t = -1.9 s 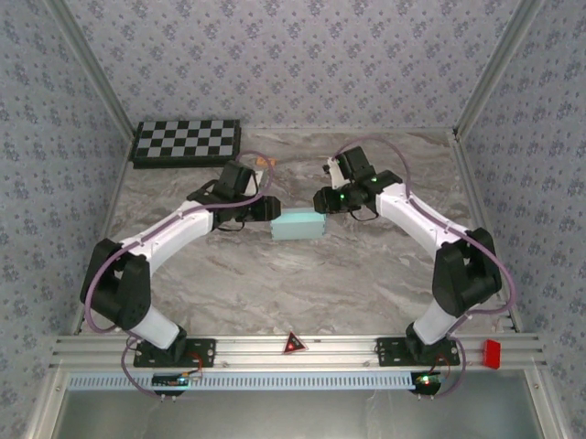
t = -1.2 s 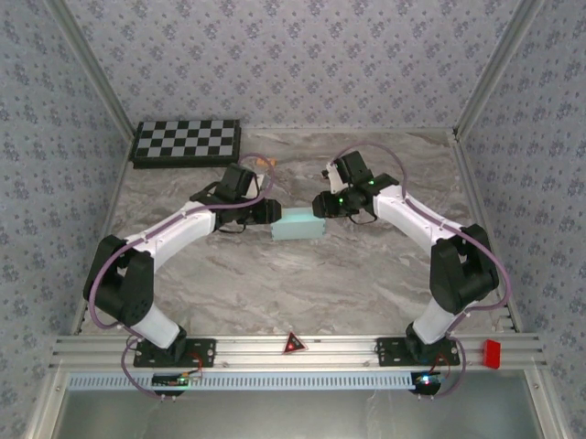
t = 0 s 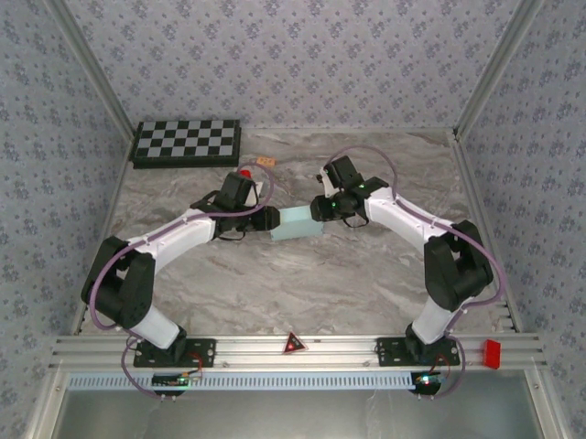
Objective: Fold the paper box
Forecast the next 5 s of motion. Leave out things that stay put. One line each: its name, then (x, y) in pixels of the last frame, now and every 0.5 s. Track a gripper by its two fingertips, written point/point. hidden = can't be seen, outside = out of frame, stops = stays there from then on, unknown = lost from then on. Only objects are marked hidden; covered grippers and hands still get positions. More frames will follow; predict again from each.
robot's left gripper: (265, 221)/(276, 220) (264, 221)/(275, 220) (256, 214)/(273, 214) (268, 197)/(291, 210) (283, 198)/(297, 219) (288, 209)/(298, 227) (289, 217)/(296, 229) (288, 214)/(293, 226) (291, 212)/(295, 226) (298, 212)/(302, 229) (300, 210)/(309, 239)
robot's right gripper: (317, 214)/(326, 212) (316, 211)/(325, 209) (320, 207)/(331, 206) (344, 215)/(355, 214) (351, 218)/(363, 218) (354, 219)/(366, 219) (355, 220)/(367, 221) (357, 221)/(369, 222) (362, 224)/(374, 226) stops

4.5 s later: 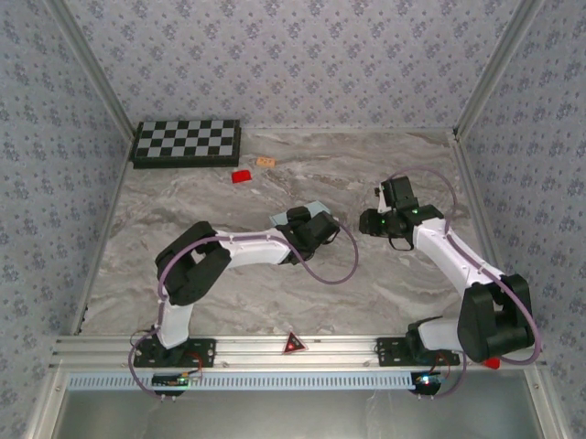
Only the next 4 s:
robot's left gripper: (298, 213)/(302, 229) (300, 211)/(308, 238) (289, 202)/(309, 229) (222, 196)/(253, 208) (167, 215)/(201, 214) (171, 212)/(202, 211) (173, 210)/(203, 209) (168, 210)/(199, 208) (167, 210)/(198, 208)
robot's right gripper: (365, 224)/(377, 226) (366, 225)/(377, 227) (369, 227)/(381, 229) (389, 224)/(403, 226) (405, 219)/(422, 223) (404, 209)/(421, 213) (399, 204)/(416, 206) (392, 208)/(417, 209) (390, 207)/(421, 208)

